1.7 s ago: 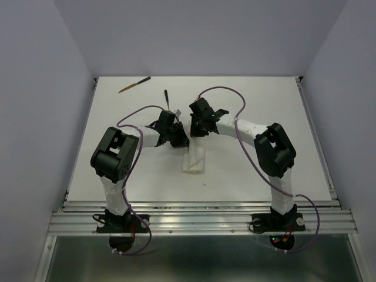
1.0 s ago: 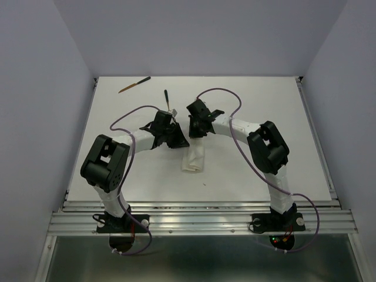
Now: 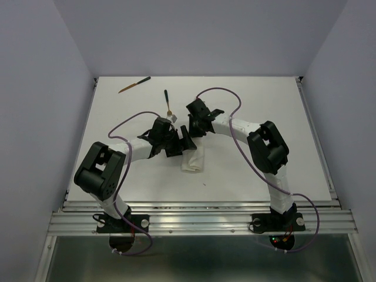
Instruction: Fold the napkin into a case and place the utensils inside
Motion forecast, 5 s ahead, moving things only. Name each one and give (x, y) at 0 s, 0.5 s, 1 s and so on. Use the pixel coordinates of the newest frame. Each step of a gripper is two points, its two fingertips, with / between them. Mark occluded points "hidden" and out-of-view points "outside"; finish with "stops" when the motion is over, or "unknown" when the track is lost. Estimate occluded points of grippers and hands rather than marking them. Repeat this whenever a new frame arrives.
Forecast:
robot's left gripper: (183, 153)/(196, 147) (180, 148)/(192, 142) (183, 154)/(196, 149) (186, 154)/(189, 153) (186, 154)/(189, 153) (187, 155)/(190, 153) (187, 154)/(190, 153) (180, 151)/(189, 147) (180, 142)/(193, 136) (188, 138)/(188, 138) (184, 144)/(184, 144)
robot's right gripper: (190, 136)/(191, 136) (190, 136)/(191, 136) (189, 136)/(191, 136) (185, 134)/(194, 135) (195, 128)/(195, 128) (196, 152)/(196, 152) (190, 158)/(190, 158) (190, 158)/(190, 158) (189, 158)/(189, 158) (192, 161)/(192, 161) (197, 156)/(197, 156)

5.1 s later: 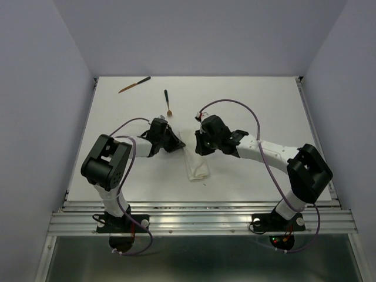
robot's left gripper: (184, 145)/(184, 145) (187, 145)/(187, 145) (187, 145)/(187, 145) (187, 145)/(187, 145) (187, 145)/(187, 145) (187, 145)/(187, 145) (187, 145)/(187, 145) (187, 145)/(187, 145) (187, 146)/(187, 146) (186, 147)/(186, 147) (179, 154)/(179, 154)
robot's right gripper: (195, 152)/(195, 152) (203, 165)/(203, 165) (198, 171)/(204, 170) (202, 174)/(202, 174) (199, 174)/(199, 174) (194, 173)/(195, 173) (196, 167)/(198, 166) (193, 166)/(194, 166) (196, 173)/(197, 172) (196, 173)/(196, 173) (202, 168)/(202, 168)

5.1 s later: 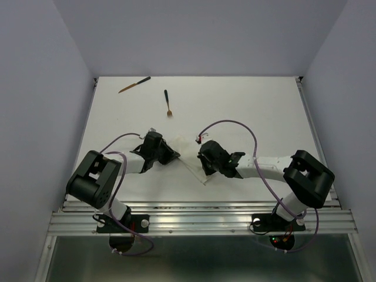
robot's left gripper: (179, 155)/(179, 155) (172, 159)/(179, 152) (173, 145)/(173, 145) (175, 144)/(175, 144) (172, 144)/(172, 144) (172, 145)/(172, 145) (172, 144)/(172, 144) (159, 134)/(163, 132) (145, 145)/(152, 139) stops
robot's right gripper: (203, 166)/(203, 166) (200, 159)/(200, 159) (201, 167)/(201, 167) (204, 174)/(204, 174) (212, 162)/(212, 162) (212, 159)/(213, 159) (213, 162)/(213, 162) (188, 150)/(200, 144) (171, 150)/(182, 142) (170, 149)/(176, 144) (172, 146)/(173, 145)

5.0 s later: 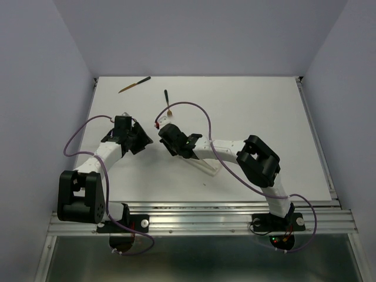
robot's left gripper: (144, 147)/(152, 141) (157, 148)/(157, 147) (170, 152)/(170, 151) (176, 150)/(179, 149) stops
robot's right gripper: (172, 146)/(172, 146) (174, 144)/(174, 144) (177, 144)/(177, 144) (176, 143)/(176, 143) (176, 142)/(176, 142) (177, 144)/(177, 144) (177, 144)/(177, 144) (178, 144)/(178, 144) (178, 143)/(178, 143) (179, 146)/(179, 146) (180, 148)/(180, 148)

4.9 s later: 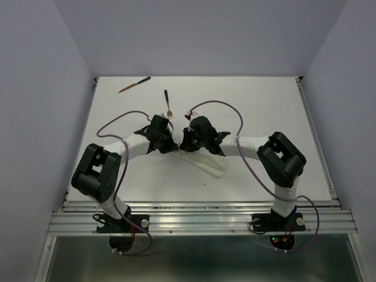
robot's right gripper: (180, 148)/(180, 148) (181, 152)/(181, 152) (179, 150)/(179, 150) (179, 149)/(182, 148) (183, 146)/(187, 146) (193, 140)/(193, 140) (184, 142)/(184, 142) (180, 145)/(180, 145) stops

